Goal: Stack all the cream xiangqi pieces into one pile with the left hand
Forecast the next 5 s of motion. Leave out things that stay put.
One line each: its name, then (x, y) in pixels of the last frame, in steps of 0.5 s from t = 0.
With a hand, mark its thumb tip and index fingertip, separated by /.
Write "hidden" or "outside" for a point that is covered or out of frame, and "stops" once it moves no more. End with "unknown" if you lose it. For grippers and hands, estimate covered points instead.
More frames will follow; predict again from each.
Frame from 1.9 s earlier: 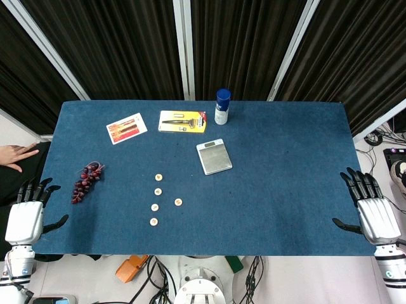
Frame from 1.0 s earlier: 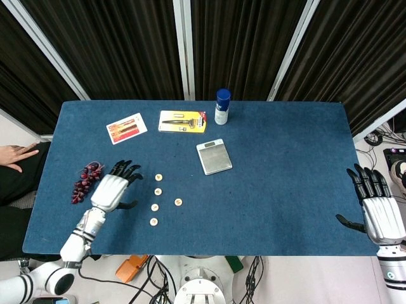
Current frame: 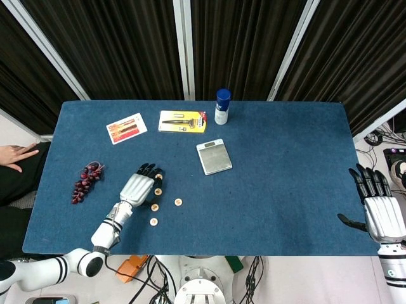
cream xiangqi piece: (158, 191) (158, 185) (157, 179) (158, 176) stops
left robot hand: (157, 197)/(160, 186) (156, 191)/(159, 180) (156, 185)/(159, 175) (157, 181)/(159, 172) (157, 181)/(159, 171) (156, 181)/(158, 171) (157, 182)/(161, 163) (149, 195)/(154, 173) (149, 213)/(154, 196) (155, 214)/(158, 201) (154, 213)/(156, 202)

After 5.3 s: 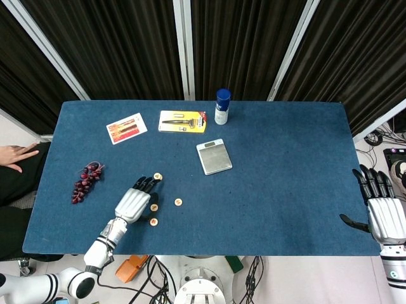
cream xiangqi piece: (154, 207) (155, 190) (157, 176) stops
cream xiangqi piece: (178, 202) (178, 202) (178, 202) (178, 202) (178, 202) (178, 202) (178, 202) (178, 202) (178, 202) (170, 191) (159, 175)
left robot hand: (154, 212)/(155, 203) (155, 195)/(157, 186) (159, 180)/(159, 171) (158, 180)/(158, 171) (157, 180)/(157, 170) (159, 181)/(160, 171) (169, 195)/(171, 183) (177, 207)/(179, 195) (178, 207)/(179, 197) (170, 195)/(170, 186) (159, 180)/(158, 171)
human hand: (22, 172)/(39, 151) (22, 172)/(39, 151) (22, 172)/(39, 151) (22, 172)/(39, 151) (22, 172)/(39, 151) (22, 172)/(39, 151) (22, 172)/(39, 151) (22, 172)/(39, 151) (21, 173)/(38, 152) (13, 175)/(30, 155) (2, 179)/(20, 160)

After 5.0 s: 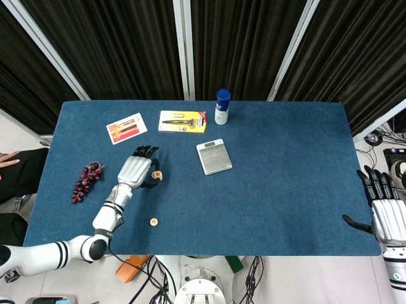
left robot hand: (159, 179)/(157, 170) (157, 179)/(156, 170) (157, 179)/(155, 170) (156, 179)/(154, 170) (154, 180)/(153, 168) (146, 190)/(147, 174) (148, 225)/(152, 208) (154, 231)/(155, 215) (154, 228)/(154, 217) (154, 227)/(154, 217) (153, 224)/(153, 215)
human hand: (1, 179)/(20, 160) (0, 184)/(11, 167) stops

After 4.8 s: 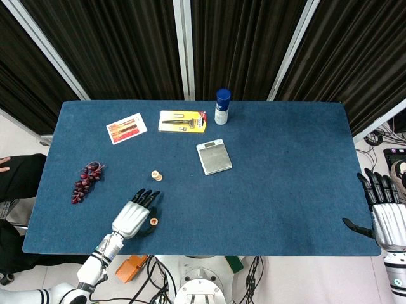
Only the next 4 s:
cream xiangqi piece: (154, 221) (153, 215) (155, 183) (155, 175) stops
left robot hand: (154, 226)/(154, 217) (152, 220)/(153, 211) (155, 188)/(154, 178) (156, 180)/(154, 171) (155, 178)/(153, 169) (154, 178)/(152, 168) (154, 178)/(153, 168) (149, 177)/(150, 157) (101, 185)/(95, 157)

